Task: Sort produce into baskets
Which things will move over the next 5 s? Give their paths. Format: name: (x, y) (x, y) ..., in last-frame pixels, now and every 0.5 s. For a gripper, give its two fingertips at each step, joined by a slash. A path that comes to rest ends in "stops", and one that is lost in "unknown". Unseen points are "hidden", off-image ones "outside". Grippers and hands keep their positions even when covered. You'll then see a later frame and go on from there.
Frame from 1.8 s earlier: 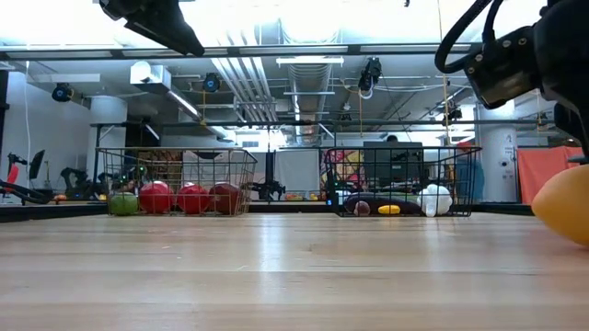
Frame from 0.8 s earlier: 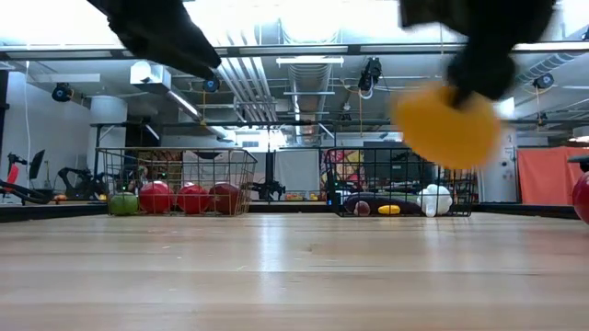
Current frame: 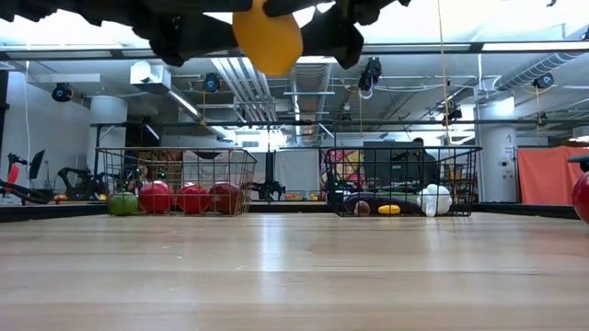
yellow-orange mango: (268, 36) (269, 41) (267, 42) (242, 58) (208, 99) (173, 147) (167, 160) (174, 194) (174, 200) stops
robot's left gripper: (250, 36)/(247, 3) (269, 21)/(272, 4) (266, 21)/(270, 7) (249, 33)/(254, 25) (207, 91)/(216, 89) (171, 142)/(182, 141) (165, 147)/(180, 148) (170, 144)/(186, 144) (183, 114)/(197, 107) (184, 89)/(194, 74) (184, 88)/(194, 74)
robot's right gripper: (271, 16)/(277, 51) (272, 21)/(277, 53) (273, 15)/(279, 57) (288, 7)/(294, 45) (296, 17)/(302, 51) (297, 21)/(303, 55) (297, 21)/(303, 55) (303, 31)/(310, 64) (405, 108)/(415, 127) (539, 104)/(536, 123) outside

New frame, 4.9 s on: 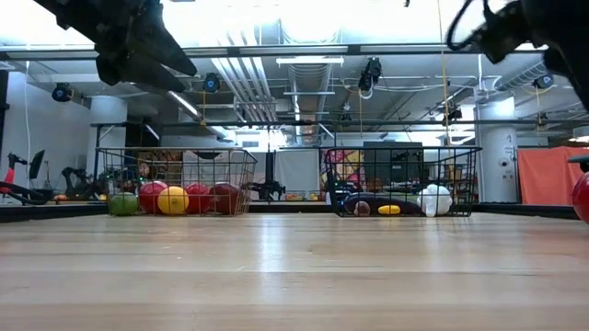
robot's left gripper: (184, 88)/(194, 74) (184, 89)/(194, 75) (184, 88)/(195, 74) (183, 91)/(193, 74) (118, 106)/(130, 81) outside outside outside outside (151, 42)/(149, 36) outside
robot's right gripper: outside outside outside outside outside (569, 126)/(572, 144) (550, 112)/(550, 133) (540, 114)/(541, 133) (536, 115)/(537, 133) (468, 78)/(459, 108) outside

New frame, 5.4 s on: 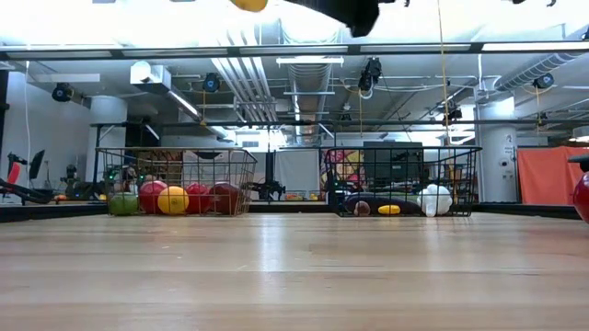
yellow squash: (248, 1) (248, 2) (271, 12) (334, 60) (382, 124) (394, 160) (406, 196) (408, 198) stops
robot's left gripper: outside outside outside outside (206, 6)/outside (206, 8)/outside (192, 23)/outside (17, 99)/(33, 82) outside outside outside
robot's right gripper: outside outside outside (337, 83)/(343, 88) (384, 152)/(391, 152) (391, 174)/(403, 173) (382, 152)/(395, 154) (366, 104)/(376, 114) (364, 92)/(371, 104) stops

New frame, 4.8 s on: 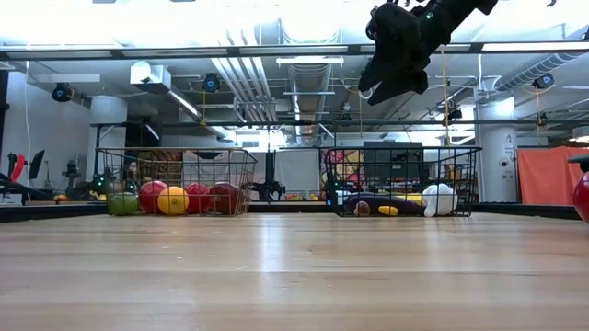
slender green vegetable: hidden hidden hidden hidden hidden hidden hidden hidden (281, 9) (284, 22) (287, 35)
robot's left gripper: outside outside outside outside outside outside outside (263, 18)/(263, 17) outside (284, 20)/(284, 17) (287, 22)/(287, 20)
robot's right gripper: (362, 91)/(370, 103) (362, 91)/(370, 103) (362, 86)/(369, 100) (362, 83)/(369, 98) (364, 80)/(369, 95) (335, 10)/(329, 32) (308, 11)/(306, 32) (316, 34)/(316, 49) (309, 36)/(313, 53) (280, 38)/(287, 54) (274, 46)/(276, 50)

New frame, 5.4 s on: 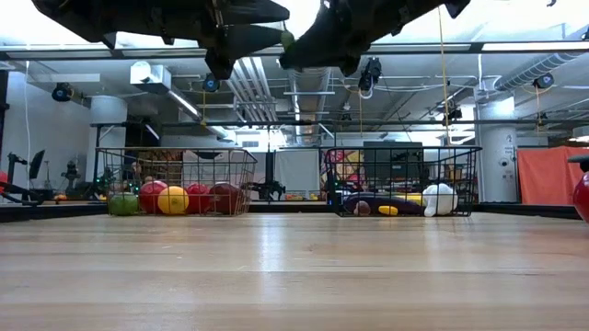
slender green vegetable: (290, 46) (355, 106) (391, 156) (390, 171) hidden hidden hidden hidden hidden hidden hidden
robot's left gripper: (287, 32)/(288, 15) (272, 58)/(272, 29) (262, 47)/(263, 15) (262, 48)/(263, 16) (262, 48)/(263, 16) (259, 50)/(260, 16) (257, 54)/(259, 21) (264, 39)/(265, 7) (261, 47)/(262, 18) (261, 48)/(261, 19) (259, 53)/(259, 26)
robot's right gripper: (281, 62)/(282, 63) (361, 109)/(362, 109) (395, 173)/(396, 173) (389, 179)/(391, 179) (385, 179)/(394, 179) (377, 130)/(386, 134) (441, 80)/(446, 93) (579, 92)/(586, 104) outside outside outside

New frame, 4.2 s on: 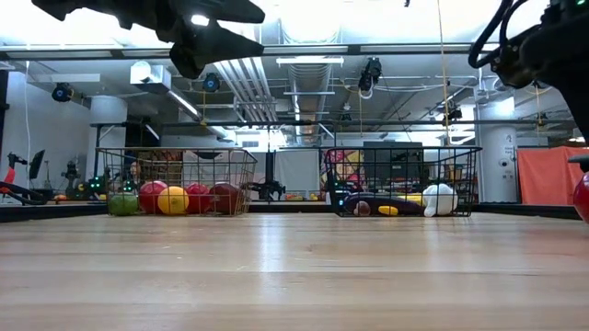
red tomato: (587, 198) (587, 198) (587, 198) (502, 153) (395, 97) (330, 80) (276, 65) (263, 60) (248, 54) hidden hidden
robot's left gripper: (261, 47)/(261, 18) (261, 49)/(261, 21) (259, 55)/(260, 28) (260, 66)/(262, 42) (266, 33)/(263, 4) (273, 36)/(280, 15) (285, 56)/(302, 53) (277, 54)/(293, 46) (259, 25)/outside outside outside
robot's right gripper: outside outside outside outside (381, 72)/(391, 125) (306, 58)/(308, 104) (268, 30)/(268, 85) (264, 16)/(262, 77) outside/(265, 48) outside outside

